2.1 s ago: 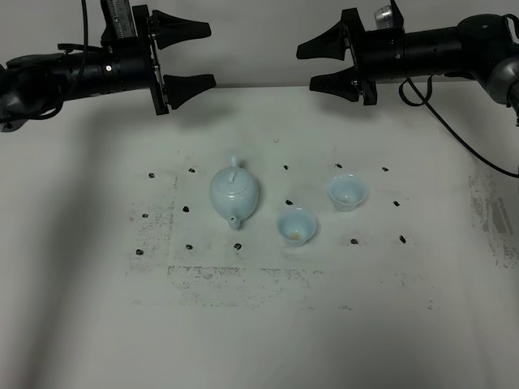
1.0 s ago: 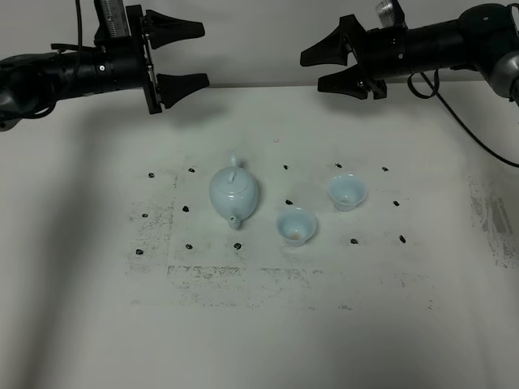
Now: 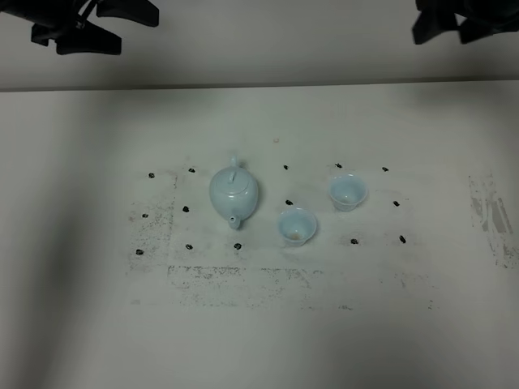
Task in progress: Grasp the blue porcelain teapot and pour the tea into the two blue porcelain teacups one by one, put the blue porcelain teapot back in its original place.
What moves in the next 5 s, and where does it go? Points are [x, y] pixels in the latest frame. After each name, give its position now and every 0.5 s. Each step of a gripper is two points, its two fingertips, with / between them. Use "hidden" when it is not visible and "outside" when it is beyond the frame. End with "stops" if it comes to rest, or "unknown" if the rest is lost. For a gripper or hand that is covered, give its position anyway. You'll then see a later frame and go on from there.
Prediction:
left gripper: [158, 18]/[121, 45] [148, 7]/[107, 33] [148, 8]/[107, 33] [148, 8]/[107, 32] [148, 8]/[107, 32] [148, 8]/[107, 32] [148, 8]/[107, 32] [154, 15]/[115, 35] [189, 47]/[156, 45] [270, 91]/[250, 89] [292, 128]/[275, 128]

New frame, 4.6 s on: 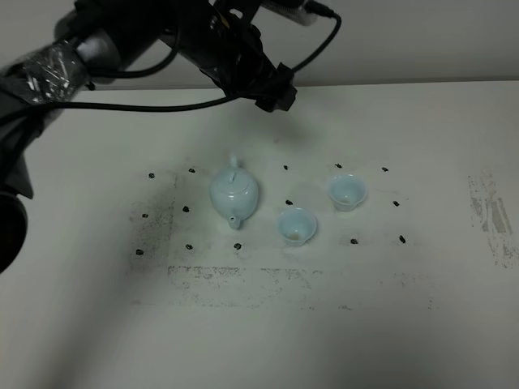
left gripper: [289, 105]/[272, 105] [292, 134]/[276, 134] [284, 152]/[268, 150] [266, 159]/[249, 155] [260, 167]/[243, 162] [247, 164]/[230, 158] [238, 167]/[217, 162] [228, 171]/[203, 169] [214, 173]/[184, 173] [204, 160]/[170, 161] [184, 144]/[152, 148]

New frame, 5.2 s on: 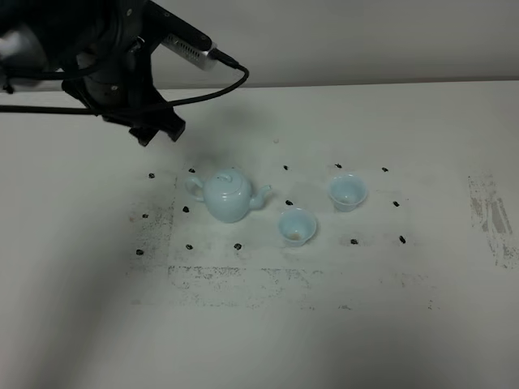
left gripper: [175, 139]/[144, 144] [181, 168]/[159, 167] [189, 174]/[168, 173] [192, 180]/[170, 181] [192, 183]/[169, 183] [196, 178]/[174, 179] [198, 179]/[176, 180] [196, 186]/[174, 188] [194, 195]/[171, 198] [195, 196]/[171, 198] [197, 192]/[174, 195]

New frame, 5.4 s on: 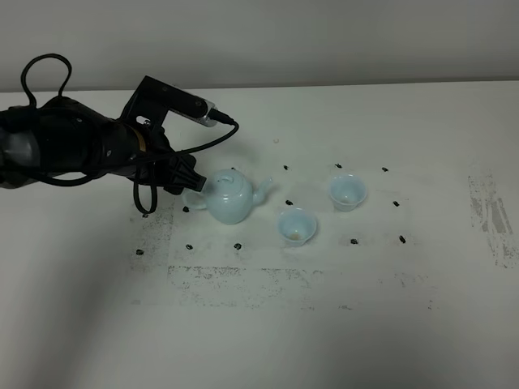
left gripper: [200, 190]/[176, 191] [196, 200]/[172, 202] [198, 198]/[174, 201] [197, 201]/[173, 203] [197, 206]/[172, 208] [194, 211]/[169, 213] [184, 213]/[168, 203] [176, 216]/[176, 196] [183, 211]/[184, 190] [194, 211]/[196, 190] [201, 214]/[203, 193]

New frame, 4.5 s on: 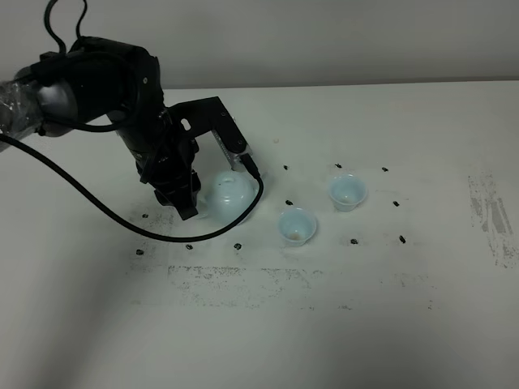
blue porcelain teapot: [230, 198] [230, 198] [230, 198] [230, 198] [230, 198] [230, 198] [230, 198] [231, 197] [231, 197] [234, 197] [240, 192]
left gripper: [195, 211]/[196, 190] [201, 214]/[203, 193] [204, 213]/[205, 193] [206, 212]/[208, 194] [206, 208]/[208, 196] [206, 206]/[208, 198] [207, 205]/[208, 199] [208, 204]/[208, 199] [208, 203]/[209, 199] [211, 203]/[212, 198] [217, 198]/[218, 193]

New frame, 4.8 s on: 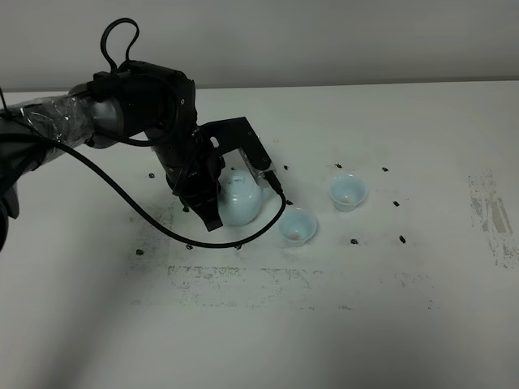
blue porcelain teapot: [238, 197] [243, 184] [250, 171] [267, 161] [282, 143] [290, 138] [297, 141] [303, 143] [304, 143] [309, 144] [316, 146]
left gripper: [215, 203]/[216, 198] [220, 190]/[221, 185] [227, 178]/[227, 173] [241, 165]/[242, 160] [257, 145]/[257, 140] [266, 137]/[266, 133] [273, 137]/[274, 132] [280, 136]/[281, 131] [283, 134]/[284, 129] [288, 133]/[289, 128] [295, 133]/[297, 128]

